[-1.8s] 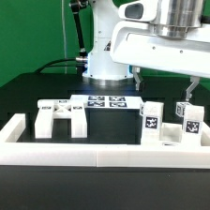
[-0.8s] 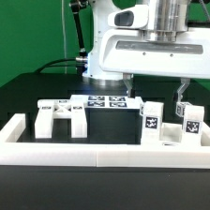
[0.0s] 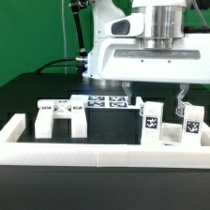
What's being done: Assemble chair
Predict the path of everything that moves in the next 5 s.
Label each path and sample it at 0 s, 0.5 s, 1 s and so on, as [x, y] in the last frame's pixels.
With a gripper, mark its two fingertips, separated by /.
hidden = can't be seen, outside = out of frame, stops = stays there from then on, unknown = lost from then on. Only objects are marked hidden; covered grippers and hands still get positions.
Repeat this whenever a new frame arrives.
white chair seat with legs: [172, 131] [172, 131] [172, 131] [172, 131] [172, 131] [171, 131] [171, 131] [162, 121] [152, 112] [148, 111] [142, 113]
gripper: [136, 105]/[172, 107] [136, 109]/[172, 111] [134, 118]/[169, 120] [131, 125]/[166, 127] [131, 130]/[166, 132] [132, 136]/[166, 139] [140, 136]/[158, 138] [129, 126]/[147, 127] [126, 114]/[144, 115] [122, 103]/[139, 104] [118, 102]/[134, 104]

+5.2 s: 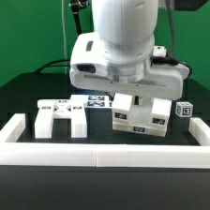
white chair seat with legs: [141, 114] [138, 117] [132, 122] [128, 112] [127, 108] [124, 100] [121, 103] [119, 116] [120, 118] stops
gripper: [118, 100]/[134, 102] [116, 98]/[132, 101] [109, 99]/[129, 102] [101, 87]/[133, 92] [93, 78]/[126, 83] [86, 65]/[120, 67] [85, 81]/[121, 83] [91, 91]/[128, 93] [91, 93]/[128, 95] [85, 87]/[121, 88] [76, 89]/[112, 90]

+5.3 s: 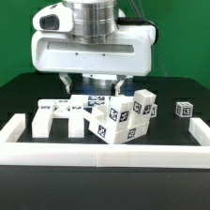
white chair seat with legs: [121, 118] [120, 118] [120, 118] [120, 118] [122, 121] [127, 126] [129, 127] stops
gripper: [75, 93]/[110, 94] [75, 92]/[110, 94] [72, 92]/[107, 93] [69, 89]/[104, 91] [78, 98]/[113, 100] [85, 103]/[120, 105] [85, 103]/[120, 105] [75, 115]/[110, 114] [73, 118]/[109, 117] [70, 123]/[106, 123] [70, 123]/[106, 122]

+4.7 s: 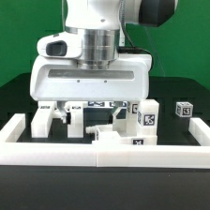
gripper: [70, 123]/[106, 123] [69, 121]/[105, 121] [61, 118]/[97, 118] [59, 119]/[94, 116] [59, 121]/[90, 116] [69, 127]/[88, 117] [88, 129]/[95, 117] [97, 130]/[101, 117] [106, 130]/[108, 117] [116, 131]/[113, 117] [128, 133]/[124, 118]

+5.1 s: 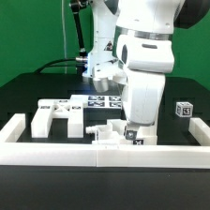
white chair seat with legs: [129, 127] [129, 127] [130, 127] [130, 127] [130, 127] [130, 127] [129, 127] [127, 127] [124, 126] [121, 122] [120, 110]
gripper: [129, 135]/[124, 119] [127, 137]/[123, 122] [128, 139]/[124, 123] [127, 139]/[123, 123] [126, 137]/[121, 121] [119, 137]/[114, 121] [120, 141]/[116, 124] [117, 148]/[113, 130] [115, 143]/[113, 134] [112, 142]/[111, 133] [108, 120]/[109, 113]

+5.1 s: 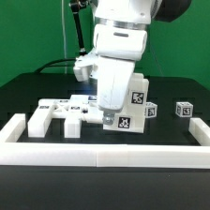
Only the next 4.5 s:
white chair seat with legs: [120, 107] [117, 107] [113, 107] [101, 105] [85, 103] [91, 106] [109, 109] [122, 110] [126, 110] [130, 111]
gripper: [108, 121]/[108, 114] [106, 122]/[107, 115] [102, 120]/[103, 114] [89, 119]/[91, 112] [69, 117]/[72, 111] [71, 115]/[75, 109] [92, 119]/[94, 113] [107, 117]/[108, 110] [114, 117]/[114, 110] [116, 118]/[116, 109]

